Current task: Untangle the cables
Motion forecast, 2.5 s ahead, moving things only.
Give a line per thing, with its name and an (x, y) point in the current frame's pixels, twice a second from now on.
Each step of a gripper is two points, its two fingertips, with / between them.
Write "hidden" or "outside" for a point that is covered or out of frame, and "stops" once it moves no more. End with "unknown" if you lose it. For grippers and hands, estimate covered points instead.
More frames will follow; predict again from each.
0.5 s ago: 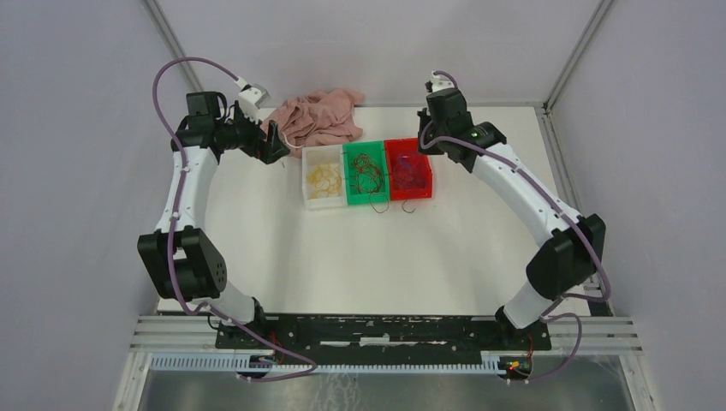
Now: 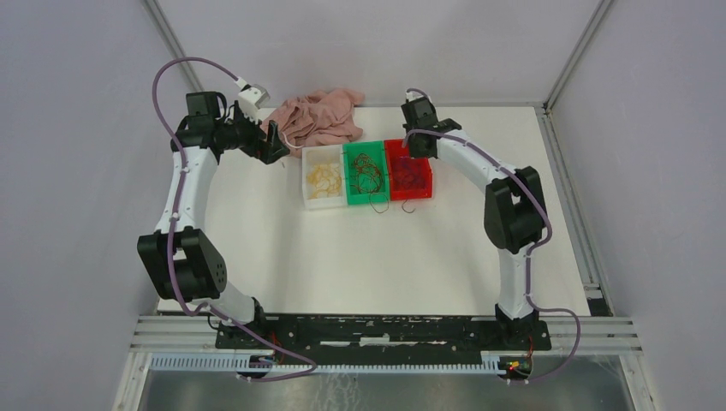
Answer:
robot's left gripper: (267, 137)/(289, 150) (266, 139)/(288, 153) (265, 141)/(287, 154) (250, 165)/(276, 171) (259, 194)/(285, 198) (266, 203)/(293, 208)
robot's right gripper: (421, 152)/(421, 152) (413, 166)/(413, 166) (407, 142)/(436, 137) (492, 167)/(525, 178) (513, 201)/(542, 215) (495, 195)/(526, 204)

